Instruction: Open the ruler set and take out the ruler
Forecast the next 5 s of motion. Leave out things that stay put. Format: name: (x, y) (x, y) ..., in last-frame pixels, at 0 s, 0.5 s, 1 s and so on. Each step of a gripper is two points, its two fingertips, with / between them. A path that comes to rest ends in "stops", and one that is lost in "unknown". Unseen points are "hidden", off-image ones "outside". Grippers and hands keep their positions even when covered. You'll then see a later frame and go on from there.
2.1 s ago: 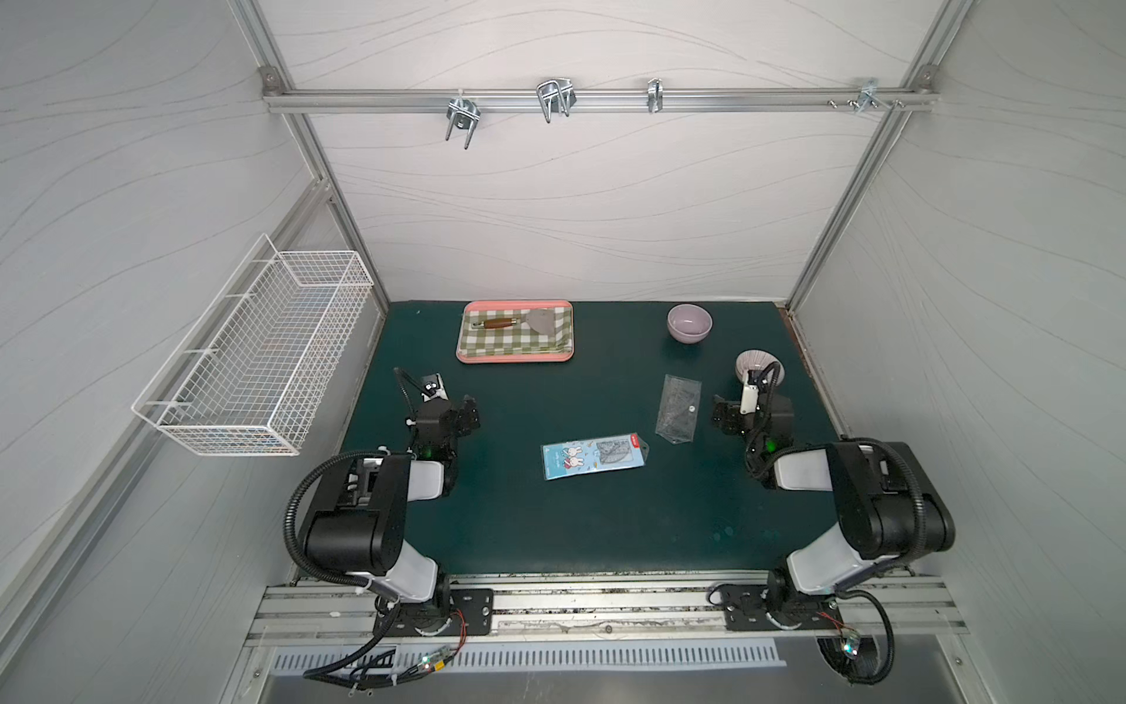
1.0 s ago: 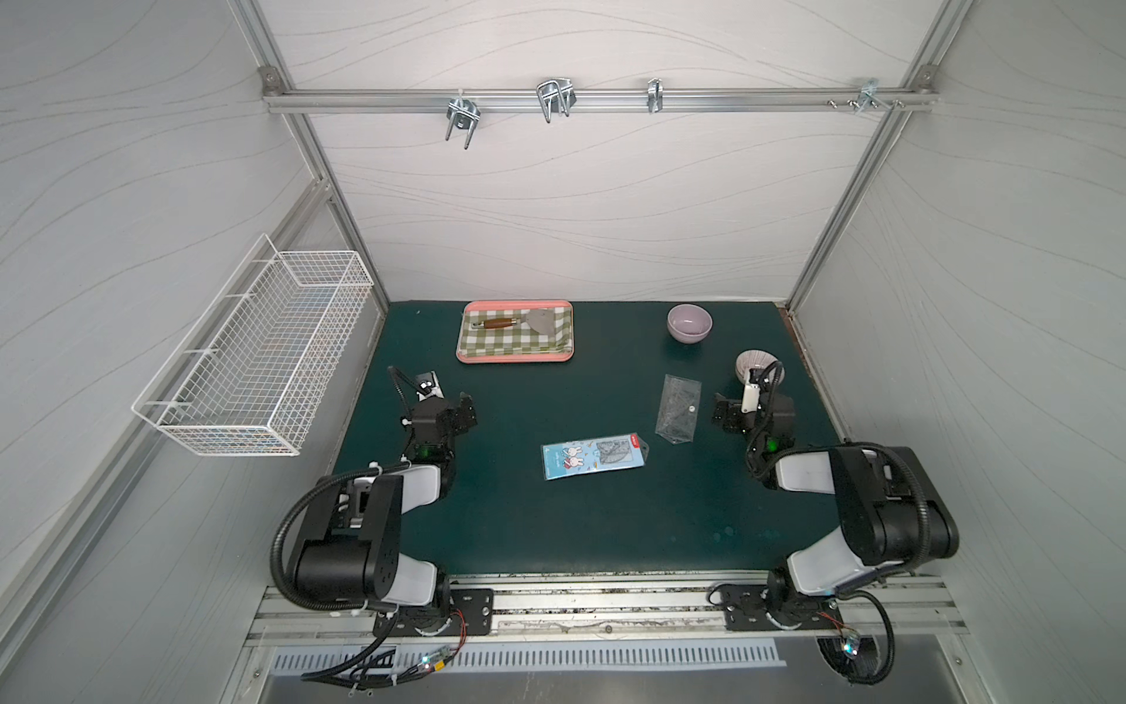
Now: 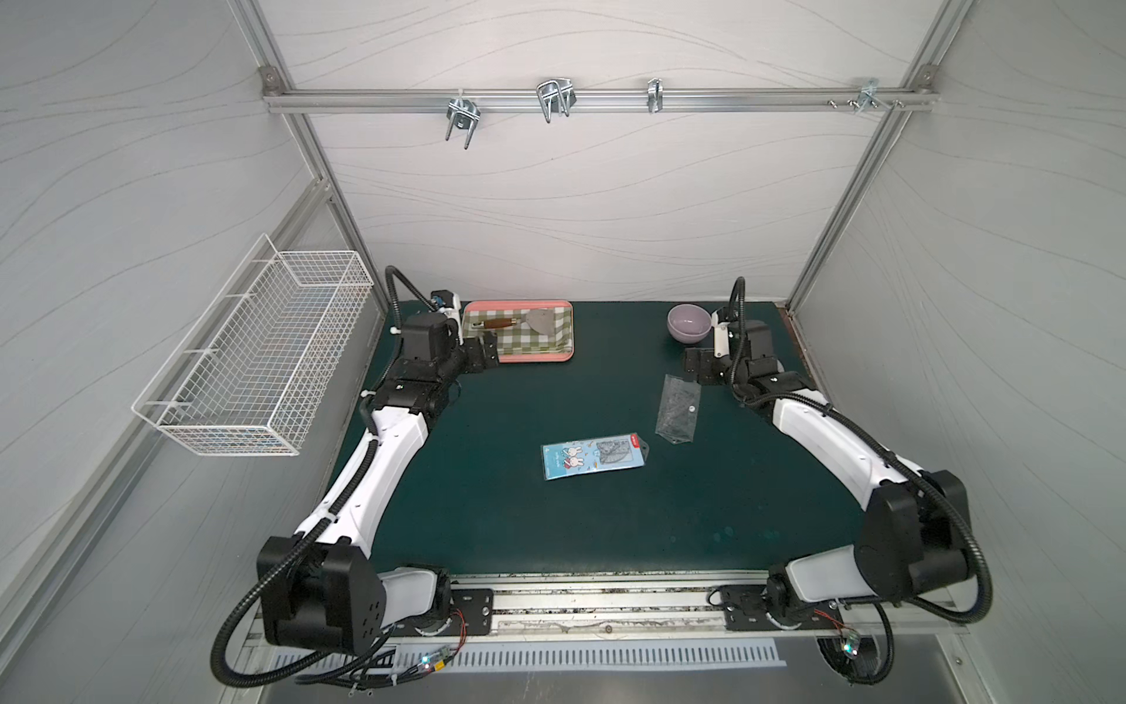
blue ruler set package: (595, 456) (595, 456) (595, 456) (595, 456) (595, 456) (595, 456) (596, 456) (596, 455) (597, 451) (601, 437) (606, 408)
clear triangle ruler: (609, 452) (609, 452) (609, 452) (609, 452) (609, 452) (609, 452) (611, 452) (611, 451) (611, 447) (613, 432) (615, 403)
left gripper: (494, 340)/(498, 361) (561, 370)/(561, 389) (581, 410)/(577, 433) (570, 433)/(565, 458) (561, 443)/(556, 468) (554, 451)/(549, 477) (554, 452)/(549, 477) (557, 451)/(553, 472) (559, 448)/(556, 468) (558, 441)/(555, 463) (563, 420)/(560, 447)
right gripper: (686, 354)/(686, 375) (670, 394)/(672, 412) (665, 417)/(667, 435) (647, 436)/(651, 451) (641, 439)/(644, 452) (635, 440)/(639, 451) (633, 440)/(635, 447) (636, 441)/(638, 447) (641, 438)/(643, 443) (641, 421)/(643, 426) (637, 388)/(638, 393)

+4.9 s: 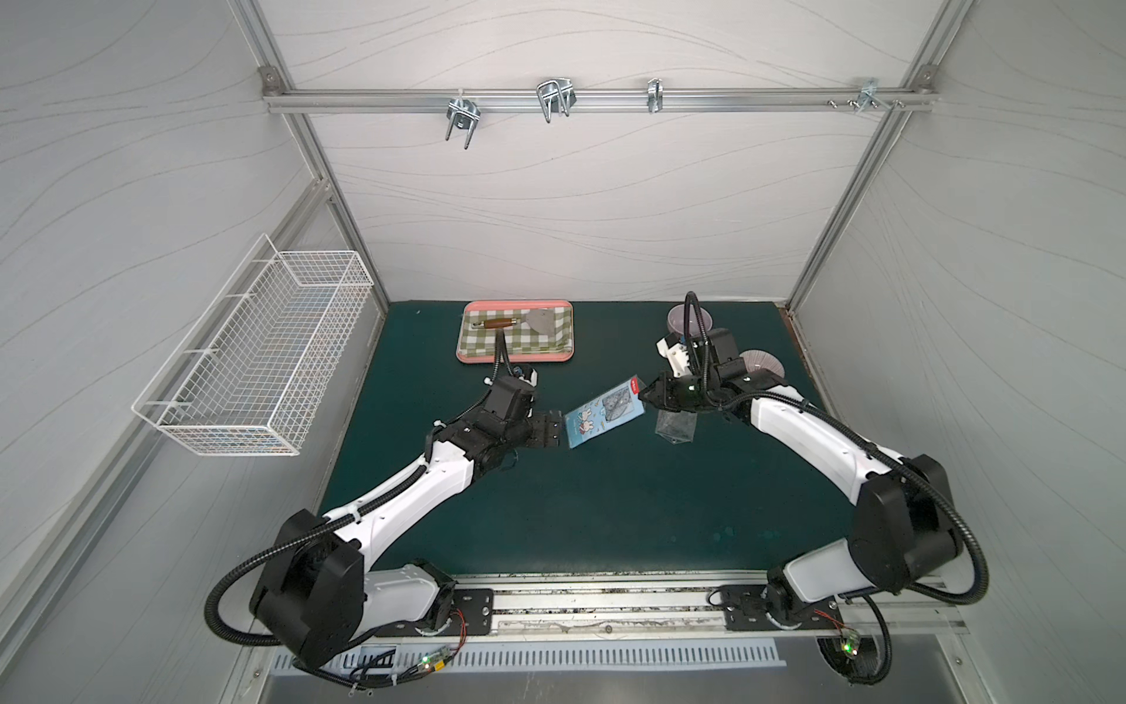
blue ruler set package: (603, 412) (614, 394) (603, 382) (600, 375) (600, 371) (599, 373) (599, 374) (598, 375) (579, 377) (598, 377) (605, 371)
clear triangle ruler: (614, 407) (617, 387) (609, 373) (605, 366) (605, 363) hidden hidden hidden hidden hidden hidden
left gripper: (561, 417)/(560, 444) (568, 431)/(561, 459) (607, 433)/(593, 463) (605, 410)/(612, 435) (593, 398)/(603, 414) (588, 400)/(598, 415) (584, 402)/(592, 417) (579, 405)/(586, 419) (572, 391)/(568, 401) (589, 389)/(589, 394) (596, 384)/(596, 389)
right gripper: (639, 392)/(640, 398) (628, 370)/(630, 375) (619, 359)/(621, 364) (614, 354)/(616, 359) (616, 352)/(617, 357) (617, 348)/(620, 355) (618, 344)/(622, 353) (619, 340)/(625, 350) (635, 340)/(639, 350) (619, 352)/(619, 361) (611, 370)/(611, 375)

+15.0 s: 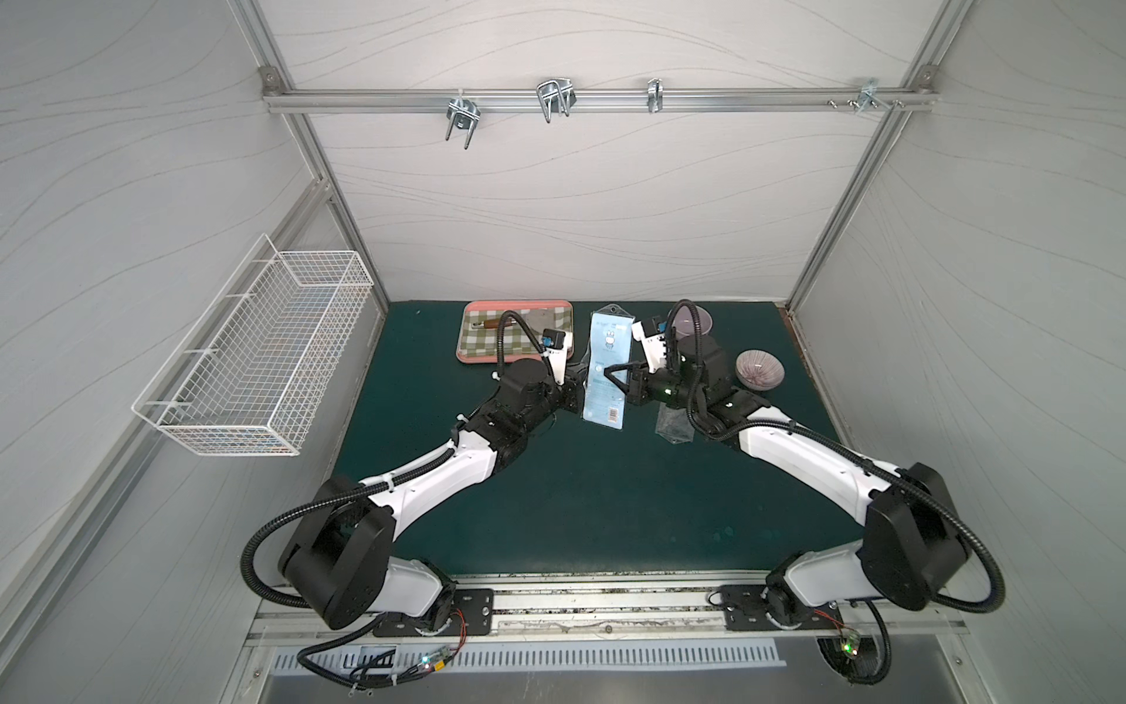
blue ruler set package: (607, 370) (605, 370) (599, 375) (578, 378) (570, 400) (574, 402) (577, 400) (579, 395) stops
left gripper: (589, 361)/(586, 380) (586, 364)/(584, 378) (579, 368)/(578, 380) (568, 369)/(567, 379) (570, 389)/(568, 399) (577, 392)/(575, 403) stops
right gripper: (603, 368)/(605, 373) (602, 368)/(603, 373) (597, 369)/(598, 376) (605, 372)/(609, 380) (605, 373)/(609, 382) (585, 375)/(589, 383) stops

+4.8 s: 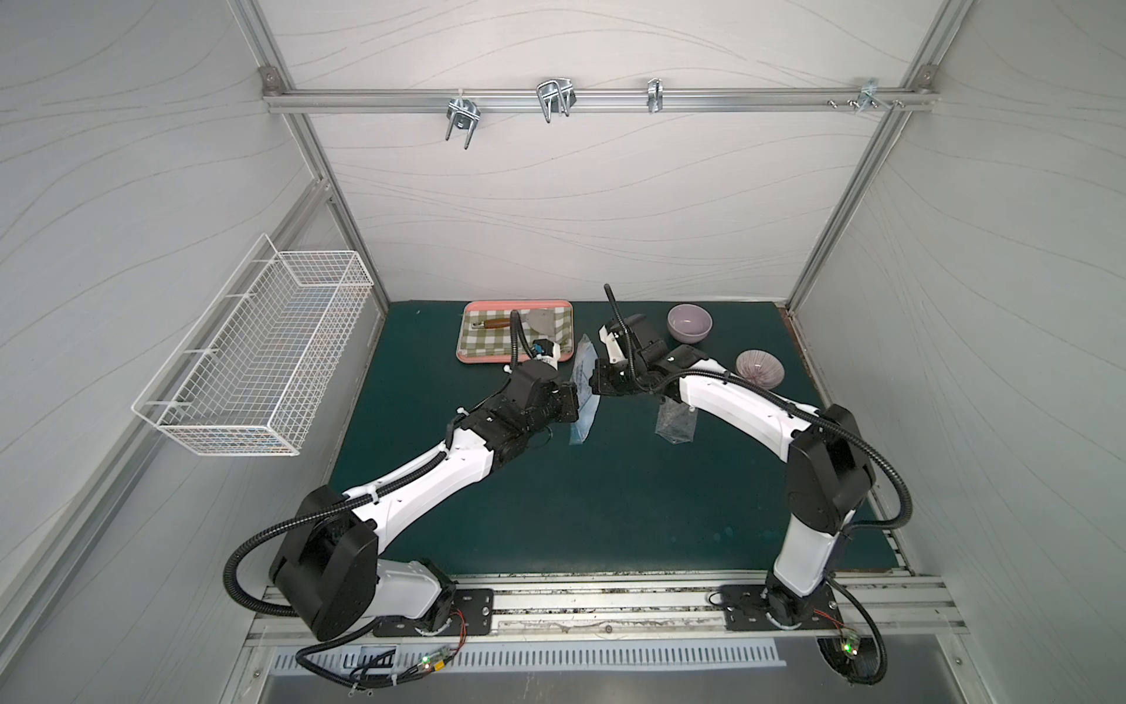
blue ruler set package: (584, 389) (585, 391) (586, 391) (581, 394) (581, 392) (583, 388) (586, 384) (586, 381) (570, 373) (556, 360) (551, 357)
clear triangle ruler: hidden hidden hidden hidden hidden hidden hidden (608, 369) (639, 354) (623, 385) (613, 407)
left gripper: (579, 391)/(577, 401) (581, 393)/(579, 404) (581, 394)/(579, 405) (582, 392)/(581, 403) (582, 391)/(581, 402) (584, 391)/(583, 401) (588, 389)/(586, 399) (589, 385)/(587, 396) (577, 380)/(575, 391) (560, 374)/(558, 384) (553, 373)/(551, 383)
right gripper: (589, 377)/(593, 387) (586, 377)/(589, 386) (588, 377)/(589, 385) (589, 382)/(591, 389) (587, 385)/(589, 392) (589, 383)/(591, 391) (597, 377)/(598, 383) (614, 364)/(616, 369) (647, 347)/(649, 352) (630, 377)/(632, 381) (620, 398)/(622, 401)

